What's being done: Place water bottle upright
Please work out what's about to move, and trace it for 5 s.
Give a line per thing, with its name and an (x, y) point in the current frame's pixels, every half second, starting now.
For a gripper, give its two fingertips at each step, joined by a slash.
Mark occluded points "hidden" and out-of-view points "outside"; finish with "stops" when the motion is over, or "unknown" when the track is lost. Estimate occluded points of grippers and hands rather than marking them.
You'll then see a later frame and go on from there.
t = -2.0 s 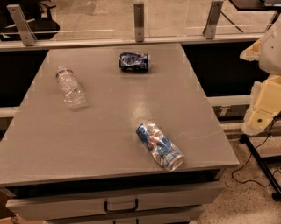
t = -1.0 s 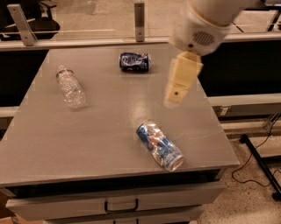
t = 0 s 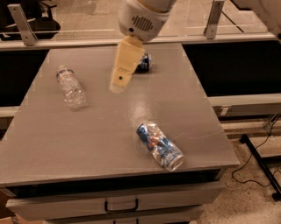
clear plastic water bottle: (71, 87) (71, 87) (71, 87) (71, 87) (71, 87) (73, 84) (74, 79) (83, 77) (93, 77) (89, 71) (85, 65)
robot gripper with yellow fingers: (115, 91)/(124, 36) (74, 85)/(92, 37) (47, 84)/(76, 43) (45, 87)/(87, 55) (46, 91)/(93, 63) (56, 89)/(84, 71) (64, 84)/(79, 73) (71, 81)/(84, 70) (78, 80)/(88, 68) (74, 73)/(84, 61) (70, 67)/(80, 53)

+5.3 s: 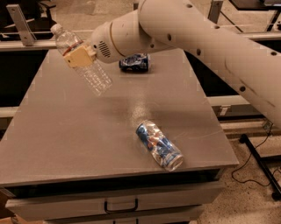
clear plastic water bottle: (83, 60) (101, 55) (119, 51) (134, 49) (139, 54) (142, 58) (144, 64) (145, 65) (145, 68) (146, 71) (148, 74)
robot gripper with yellow fingers: (67, 63)/(77, 48) (86, 57)/(98, 42) (104, 52)/(118, 36) (120, 51)/(135, 34) (128, 57)/(141, 41) (133, 63)/(145, 48) (137, 67)/(148, 53) (138, 68)/(149, 54) (139, 70)/(150, 56) (140, 73)/(149, 58) (142, 79)/(147, 58)

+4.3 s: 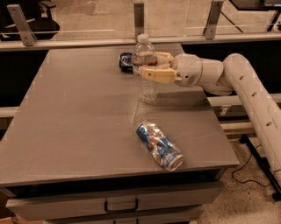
clear plastic water bottle: (146, 70) (147, 73) (153, 74) (160, 74) (160, 74) (157, 74) (153, 74) stops
robot gripper with yellow fingers: (139, 72)/(150, 57) (141, 77)/(147, 58) (148, 84)/(148, 55) (157, 93)/(151, 51) (159, 94)/(150, 47) (157, 91)/(148, 44) (155, 88)/(146, 41) (151, 87)/(143, 40) (157, 85)/(151, 38) (172, 80)/(170, 28) (199, 70)/(205, 1)

